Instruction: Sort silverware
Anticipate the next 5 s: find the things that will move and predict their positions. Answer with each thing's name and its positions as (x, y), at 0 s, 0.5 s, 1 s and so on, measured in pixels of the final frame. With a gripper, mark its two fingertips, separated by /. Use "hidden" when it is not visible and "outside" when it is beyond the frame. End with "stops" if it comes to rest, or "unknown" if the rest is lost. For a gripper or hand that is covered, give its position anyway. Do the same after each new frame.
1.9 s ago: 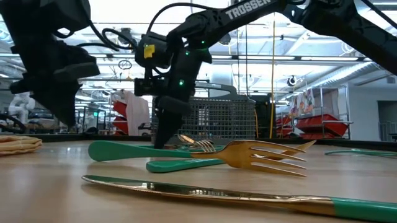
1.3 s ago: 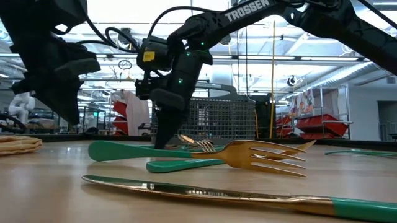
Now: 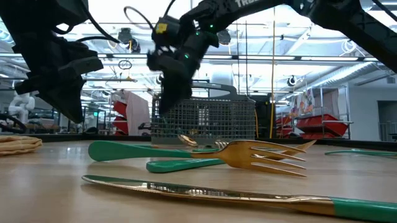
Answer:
robot's right gripper: (159, 115)/(159, 115) (147, 131)/(150, 131) (149, 158)/(151, 155) (166, 170)/(167, 169) (157, 149)/(157, 149) (149, 131)/(149, 131) (147, 127)/(150, 127) (147, 144)/(150, 142) (168, 170)/(168, 169) (168, 156)/(168, 156) (162, 139)/(162, 139)

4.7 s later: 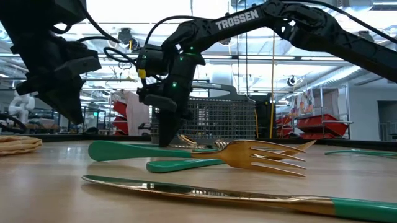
green-handled gold spoon: (367, 153) (367, 153) (367, 153) (367, 153) (367, 153) (367, 153) (368, 153) (349, 128) (287, 65) (242, 36) (247, 57)
robot's right gripper: (167, 150)/(167, 150) (158, 132)/(159, 132) (218, 130)/(221, 130) (219, 123)/(227, 122) (249, 101)/(258, 104) (344, 108)/(350, 113) (389, 161)/(386, 158) (363, 149)/(363, 149) (256, 57)/(256, 57) (238, 33)/(238, 33) (259, 66)/(259, 66)

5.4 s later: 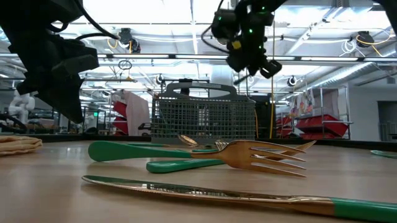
green-handled gold spoon: (251, 74) (257, 84) (262, 94) (251, 90) (247, 88) (245, 88) (249, 92) (244, 99) (238, 114) (236, 116) (236, 116)
robot's left gripper: (80, 121)/(80, 121) (84, 119)/(84, 119) (84, 119)/(85, 119) (86, 118)/(86, 118) (90, 118)/(91, 118) (95, 118)/(95, 118) (95, 118)/(95, 118) (95, 118)/(96, 118) (95, 118)/(95, 118) (97, 121)/(97, 121) (130, 109)/(131, 109)
robot's right gripper: (251, 75)/(251, 75) (258, 85)/(258, 85) (264, 92)/(264, 92) (251, 82)/(251, 82) (252, 81)/(252, 81) (248, 83)/(248, 83) (249, 87)/(249, 87) (248, 92)/(247, 91) (248, 88)/(241, 85) (271, 47)/(273, 41) (259, 51)/(262, 60)

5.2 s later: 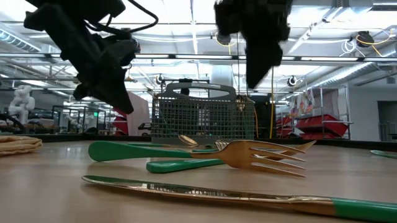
green-handled gold spoon: (256, 152) (254, 137) (251, 122) (249, 107) (253, 92) (256, 78) (260, 63) (260, 69) (259, 72) (256, 70) (257, 77)
robot's left gripper: (131, 111)/(131, 110) (124, 115)/(125, 115) (121, 117)/(122, 117) (121, 117)/(121, 117) (132, 103)/(133, 103) (151, 17)/(151, 17) outside (140, 10)/(140, 9) (139, 15)/(139, 15) (144, 25)/(144, 25) (145, 26)/(145, 26)
robot's right gripper: (251, 84)/(252, 90) (234, 123)/(237, 126) (242, 175)/(245, 171) (245, 112)/(245, 112) (249, 70)/(249, 70) (261, 53)/(261, 53) (259, 65)/(259, 65) (262, 72)/(262, 72) (260, 71)/(260, 71) (252, 59)/(252, 59) (258, 80)/(258, 80)

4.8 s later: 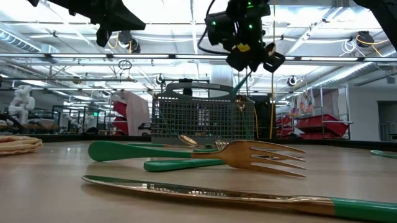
green-handled gold spoon: (254, 69) (255, 76) (252, 77) (252, 84) (247, 95) (245, 105) (242, 110) stops
robot's left gripper: (145, 26)/(145, 26) (145, 26)/(145, 25) (144, 27)/(144, 26) (142, 32)/(143, 31) (142, 32)/(142, 31) (142, 30)/(142, 30) (146, 48)/(146, 48) (175, 89)/(175, 89) (169, 111)/(170, 110) (167, 107)/(168, 107) (185, 65)/(185, 64)
robot's right gripper: (254, 71)/(254, 71) (254, 83)/(254, 83) (251, 81)/(251, 81) (253, 83)/(253, 83) (250, 91)/(250, 91) (254, 92)/(247, 89) (254, 73)/(248, 67) (259, 46)/(258, 38) (256, 43)/(256, 38) (254, 43)/(255, 41) (251, 45)/(255, 47)

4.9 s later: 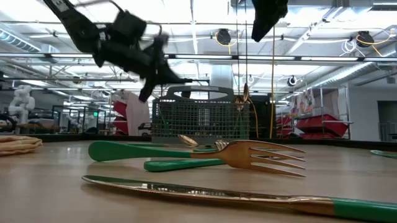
green-handled gold fork: (210, 147) (210, 147) (210, 147) (214, 137) (219, 125) (220, 103) (206, 56) (186, 50) (180, 71) (177, 83) (175, 95)
robot's left gripper: (184, 84)/(184, 84) outside outside outside outside outside outside outside outside outside outside
robot's right gripper: (253, 41)/(256, 43) (226, 96)/(232, 97) (213, 136)/(228, 133) (205, 140)/(221, 138) (223, 155)/(224, 155) (226, 102)/(226, 102) (215, 54)/(215, 54) (186, 47)/(186, 47) (186, 67)/(186, 67) (181, 83)/(181, 83) (182, 86)/(182, 86)

